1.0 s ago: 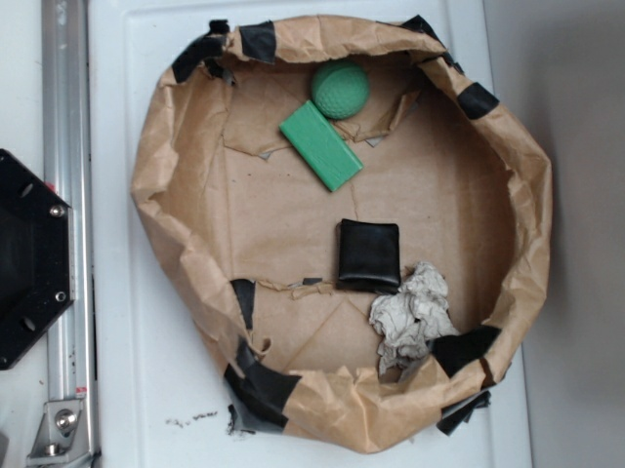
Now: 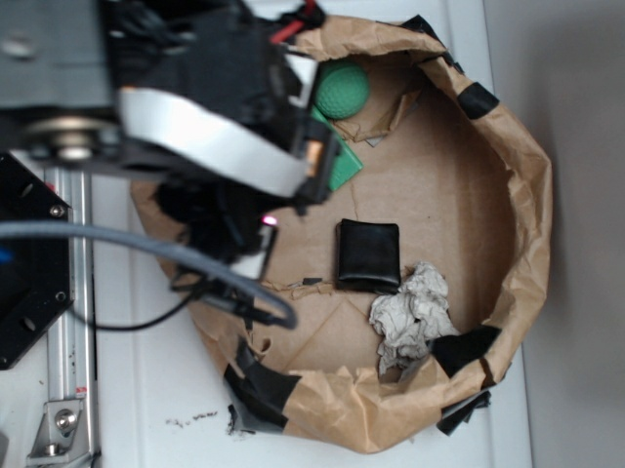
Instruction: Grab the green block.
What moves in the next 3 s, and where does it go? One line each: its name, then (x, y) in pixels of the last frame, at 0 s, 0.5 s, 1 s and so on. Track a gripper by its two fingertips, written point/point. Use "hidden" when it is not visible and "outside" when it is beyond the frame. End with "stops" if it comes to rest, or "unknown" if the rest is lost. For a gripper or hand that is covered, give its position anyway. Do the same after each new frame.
green block: (320, 145) hidden (320, 145) (319, 146) (319, 148) (317, 157) (316, 198)
robot gripper: (257, 254)/(300, 83) (317, 247)/(352, 133) (309, 214)/(343, 113) (311, 206)/(344, 107) (311, 206)/(342, 115) (312, 185)/(328, 135) (311, 219)/(323, 176)

